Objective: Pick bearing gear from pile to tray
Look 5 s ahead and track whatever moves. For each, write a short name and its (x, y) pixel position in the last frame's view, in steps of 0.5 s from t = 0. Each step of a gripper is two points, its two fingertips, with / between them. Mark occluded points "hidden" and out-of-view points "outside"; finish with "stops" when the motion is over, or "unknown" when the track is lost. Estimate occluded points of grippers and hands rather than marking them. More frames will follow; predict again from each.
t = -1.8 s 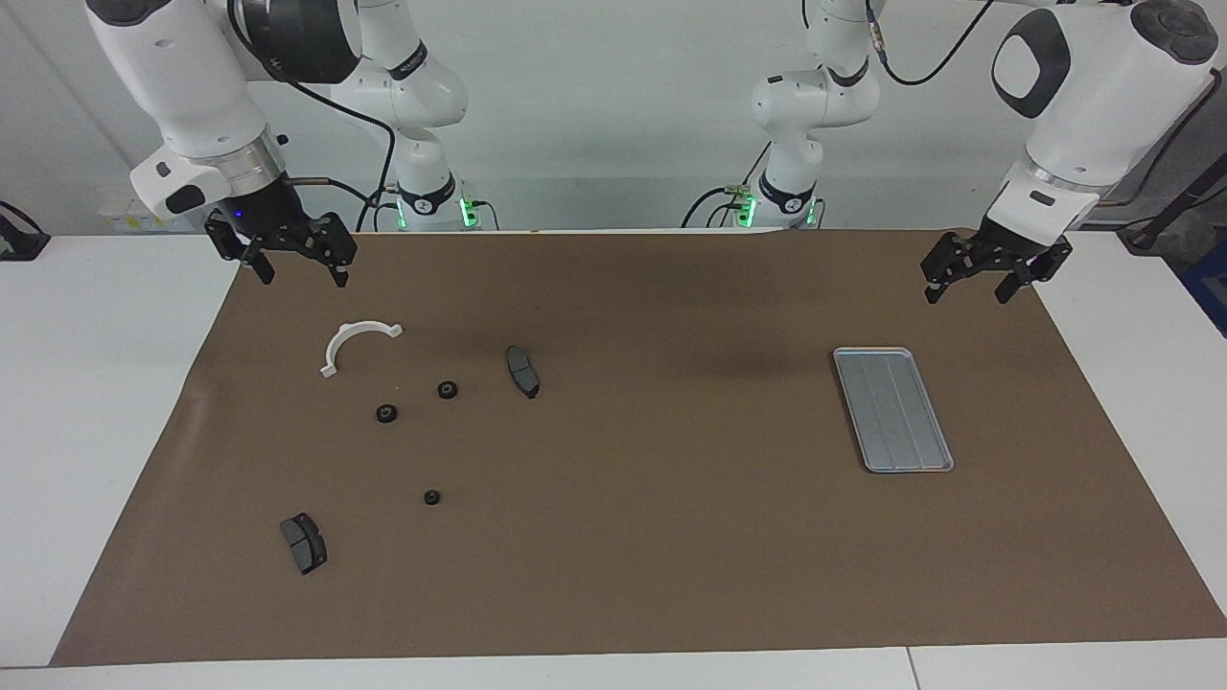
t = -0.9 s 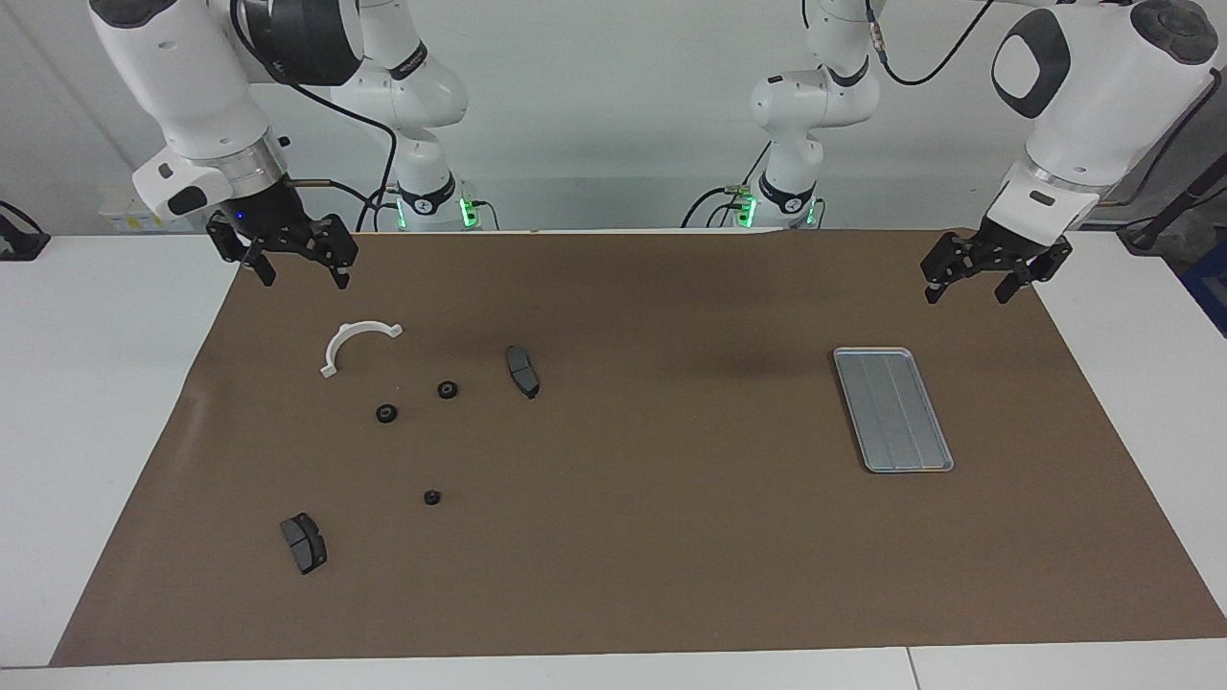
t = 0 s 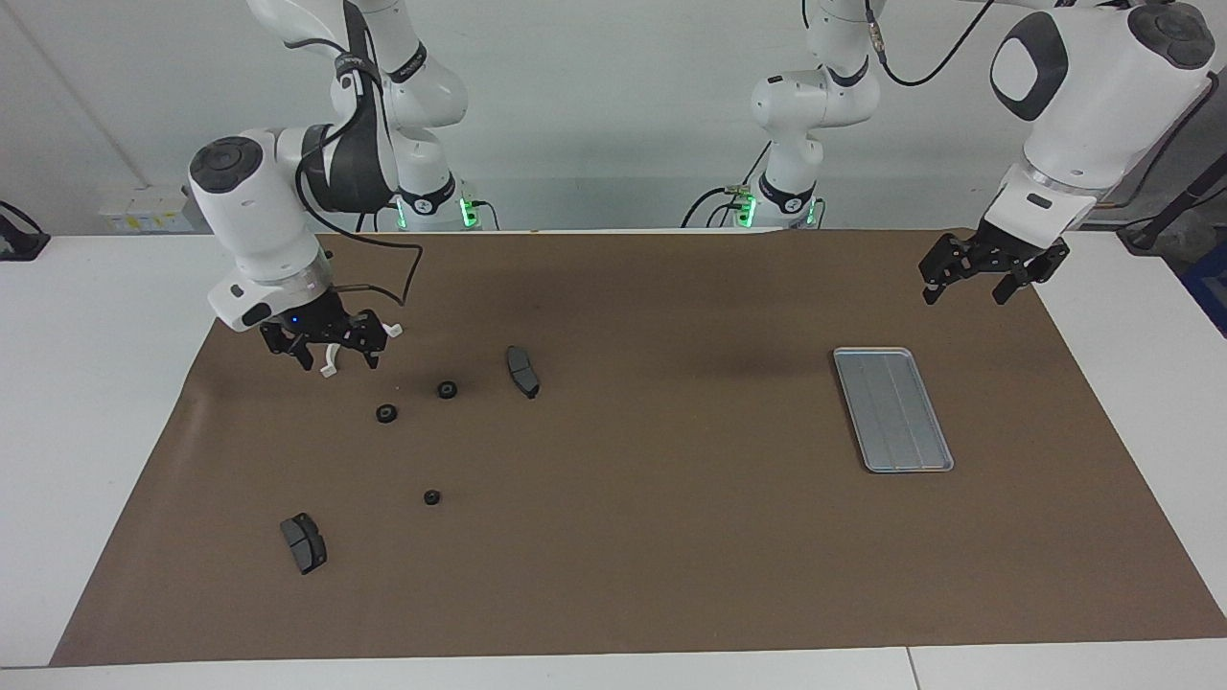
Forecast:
black bearing gear: (385, 412) (385, 412) (385, 412) (385, 412) (389, 417) (439, 417) (531, 404) (602, 398) (639, 395) (652, 389) (652, 389)
robot's left gripper: (937, 296)/(1002, 295) (937, 297)/(1001, 295) (936, 297)/(1001, 295) (936, 297)/(1001, 295) (936, 297)/(1001, 295) (936, 297)/(1000, 296) (932, 301)/(996, 299) (932, 305)/(995, 303) (933, 307)/(995, 304) (930, 310)/(991, 305) (880, 335)/(938, 326)
robot's right gripper: (311, 365)/(371, 364) (332, 406)/(388, 404) (348, 419)/(399, 416) (363, 418)/(397, 416) (368, 422)/(388, 421) (425, 427)/(445, 427) (524, 409)/(545, 410) (592, 403)/(613, 405) (639, 394)/(659, 396) (634, 387)/(668, 391) (577, 400)/(630, 408)

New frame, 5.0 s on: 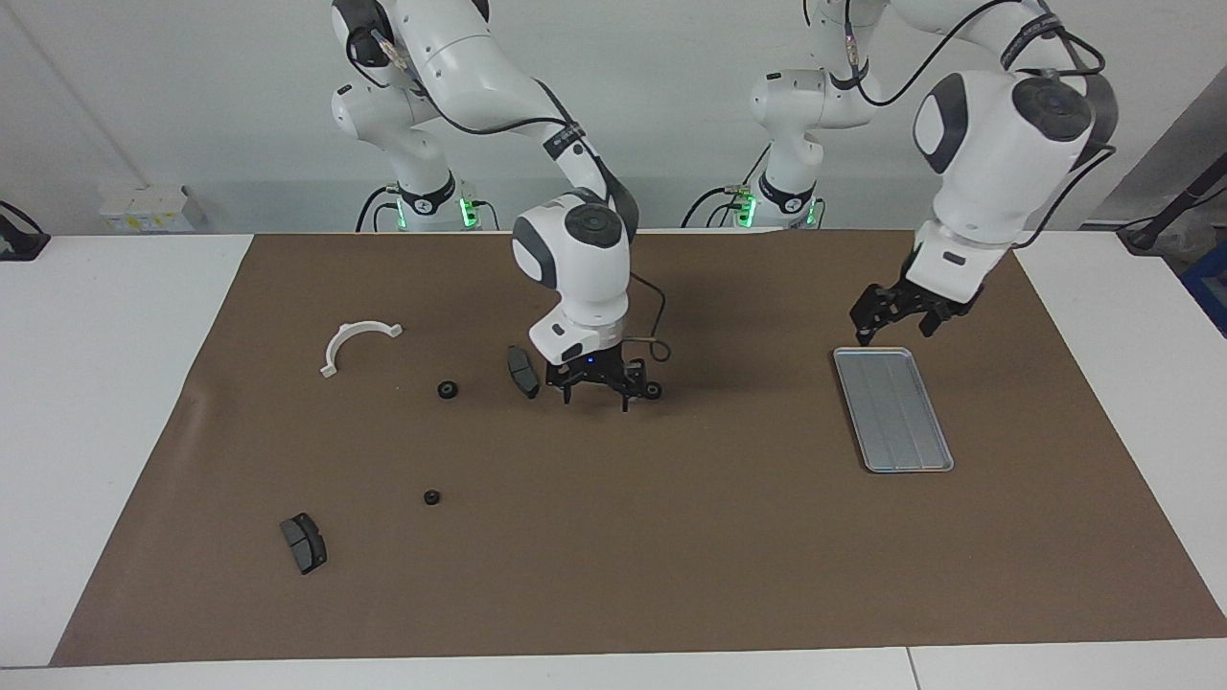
black bearing gear: (652, 389) (652, 389) (652, 389) (652, 389) (652, 389) (652, 389) (652, 390) (660, 396) (704, 412) (817, 402) (883, 390)
black bearing gear: (447, 389) (447, 389) (447, 389) (447, 389) (447, 389) (447, 389) (450, 391) (469, 392) (525, 390) (596, 389) (643, 392)
robot's left gripper: (869, 339)/(927, 330) (742, 385)/(795, 372) (655, 413)/(705, 400) (635, 399)/(683, 389) (637, 399)/(680, 390) (638, 398)/(670, 392) (643, 397)/(663, 393) (645, 398)/(663, 394) (701, 419)/(718, 413) (819, 409)/(838, 406) (886, 389)/(906, 390)
robot's right gripper: (568, 401)/(621, 408) (475, 395)/(529, 399) (429, 403)/(482, 402) (419, 395)/(470, 394) (421, 391)/(470, 391) (433, 393)/(465, 392) (441, 393)/(460, 392) (448, 399)/(467, 399) (515, 392)/(535, 393) (587, 390)/(607, 391) (641, 396)/(660, 398)

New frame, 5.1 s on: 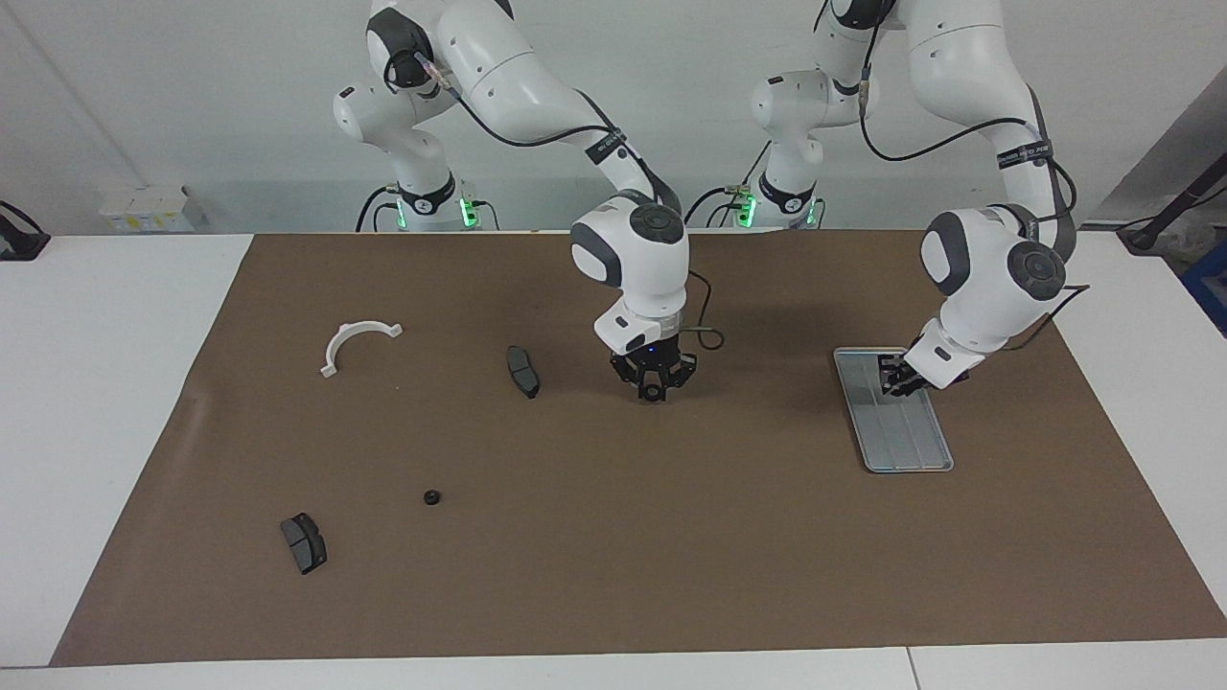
black bearing gear: (652, 393) (652, 396) (652, 397) (652, 397) (652, 397) (652, 397) (652, 397) (652, 397) (652, 397) (656, 399) (684, 410)
small black bearing gear: (431, 496) (431, 496) (431, 496) (431, 496) (431, 496) (431, 496) (431, 496) (431, 496) (431, 496) (435, 493) (464, 472)
robot's left gripper: (890, 389)/(909, 391) (878, 389)/(916, 391) (861, 395)/(906, 394) (766, 399)/(807, 390) (675, 396)/(714, 385) (639, 392)/(676, 383) (627, 399)/(662, 391) (631, 403)/(664, 395) (634, 405)/(663, 397) (643, 403)/(661, 399) (677, 418)/(695, 411)
robot's right gripper: (643, 396)/(662, 398) (624, 394)/(670, 400) (522, 443)/(578, 450) (431, 486)/(488, 491) (415, 502)/(453, 505) (419, 502)/(454, 505) (418, 503)/(452, 506) (417, 502)/(447, 505) (418, 502)/(441, 505) (425, 498)/(441, 500) (453, 475)/(468, 476)

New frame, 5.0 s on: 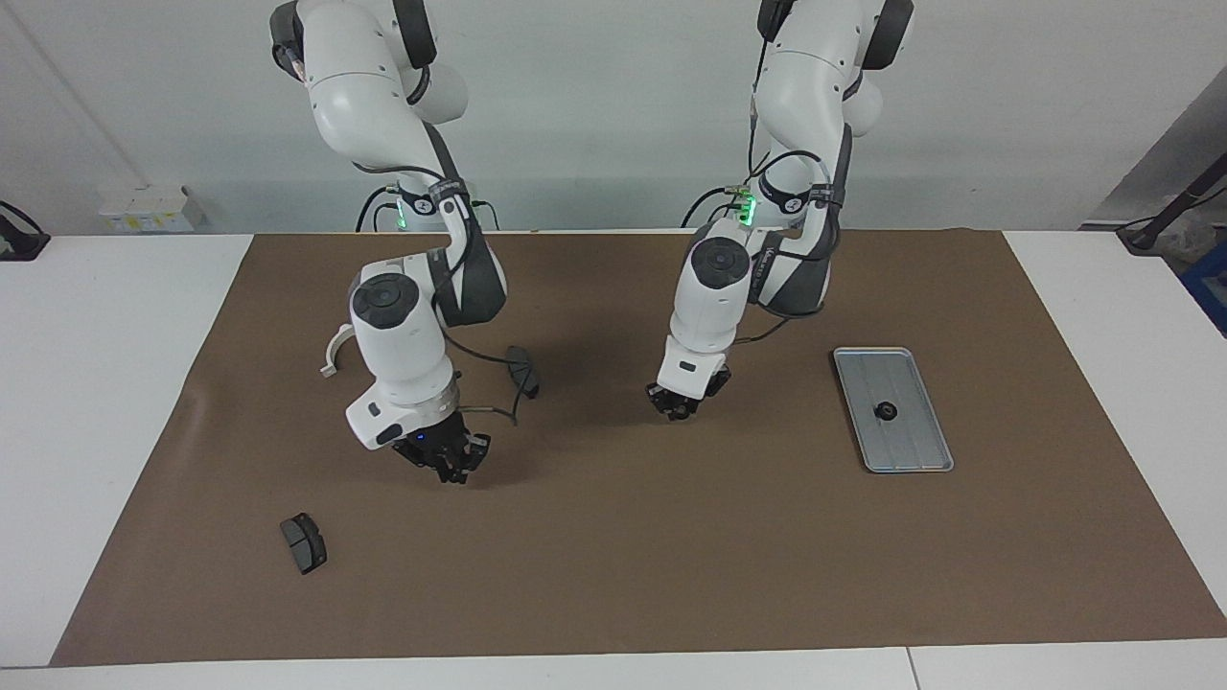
black bearing gear: (677, 410) (776, 409) (867, 394) (906, 388) (905, 399) stops
small black bearing gear: (454, 475) (582, 425) (631, 402) stops
robot's left gripper: (672, 416)/(690, 410) (766, 419)/(785, 414) (869, 396)/(890, 395) (912, 386)/(933, 388) (899, 384)/(938, 388) (852, 393)/(890, 393) (756, 399)/(792, 391) (666, 410)/(698, 400) (621, 409)/(653, 400) (613, 397)/(643, 389) (618, 395)/(644, 388)
robot's right gripper: (446, 478)/(461, 479) (585, 427)/(599, 429) (629, 402)/(643, 403) (611, 394)/(658, 398) (519, 409)/(577, 417) (389, 382)/(451, 394) (270, 302)/(338, 309) (253, 262)/(323, 269) (271, 260)/(341, 264) stops

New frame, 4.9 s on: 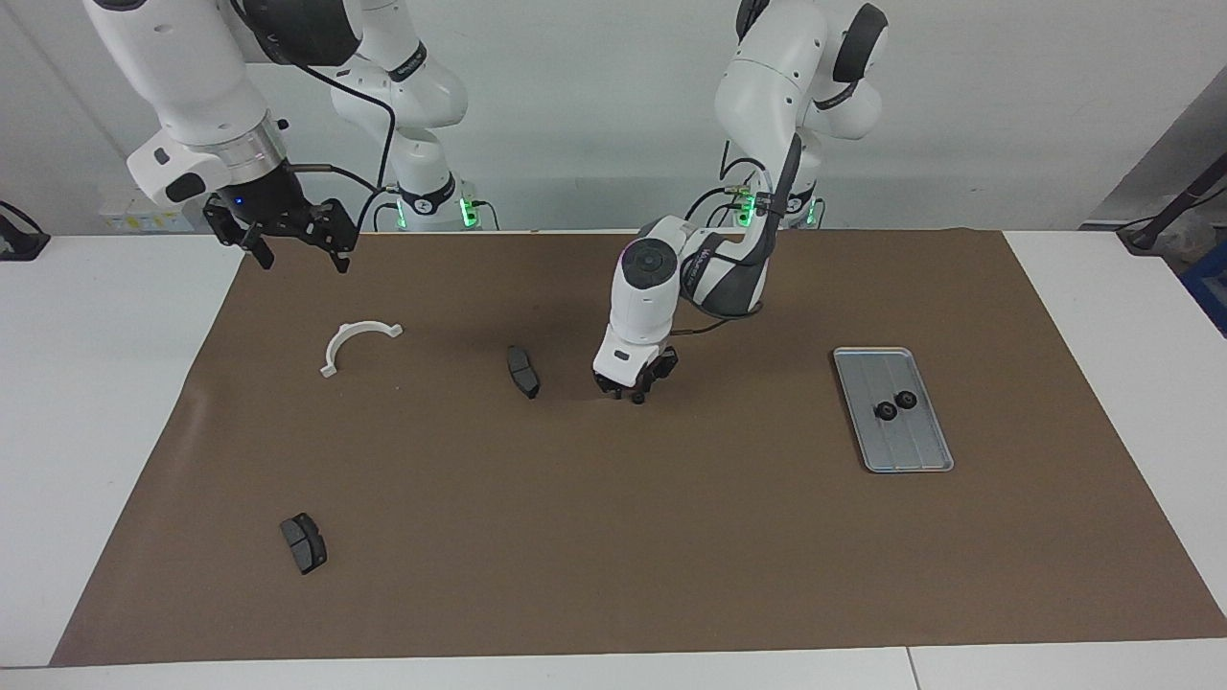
small black bearing gear: (638, 397) (639, 397) (651, 406) (660, 406) (660, 406) (660, 406) (660, 406) (660, 406) (660, 406) (660, 406) (680, 410)
robot's left gripper: (617, 395)/(644, 388) (623, 394)/(637, 390) (644, 400)/(645, 399) (681, 410)/(688, 407) (676, 414)/(697, 406) (657, 415)/(677, 408) (648, 414)/(667, 407) (650, 411)/(668, 404) (649, 406)/(665, 401) (653, 405)/(663, 402) (662, 408)/(672, 404)

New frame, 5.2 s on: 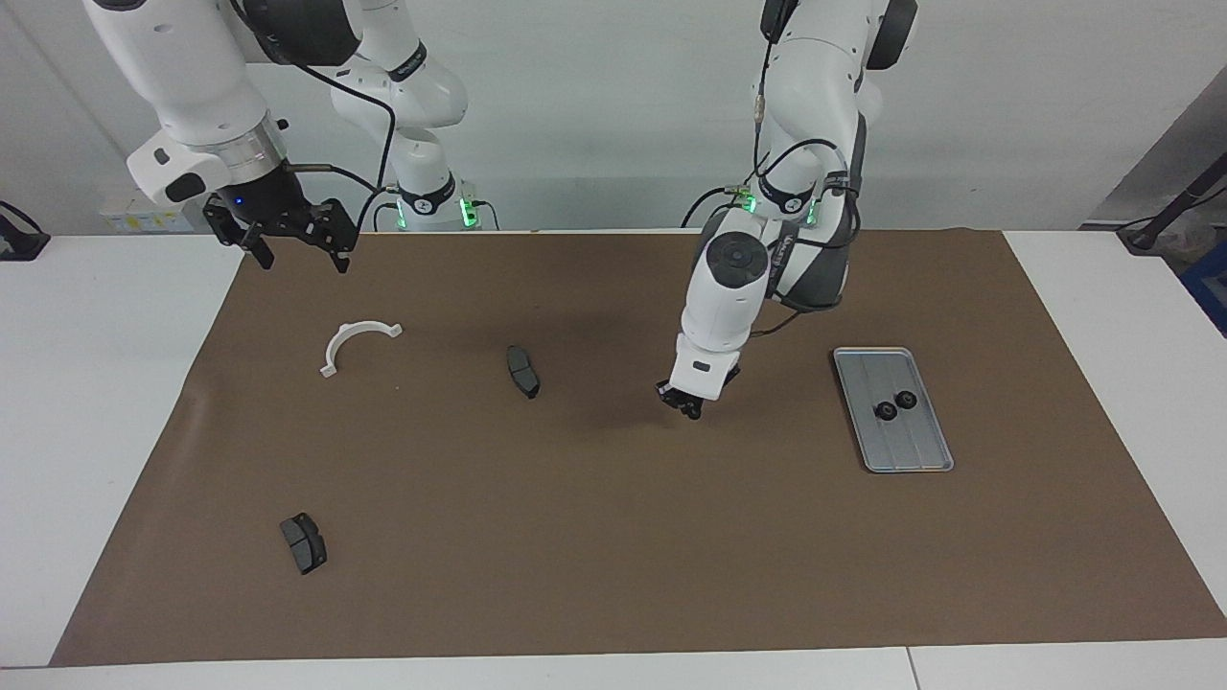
small black bearing gear: (692, 412) (813, 394) (882, 384) (886, 385) (877, 385) (886, 374) stops
robot's left gripper: (687, 410)/(697, 406) (808, 387)/(819, 384) (880, 376)/(891, 376) (884, 379)/(895, 379) (868, 374)/(900, 377) (894, 362)/(950, 366) (955, 350)/(1018, 352) (972, 336)/(1040, 338) (958, 278)/(1025, 282) (935, 294)/(998, 293) (937, 291)/(1001, 292)

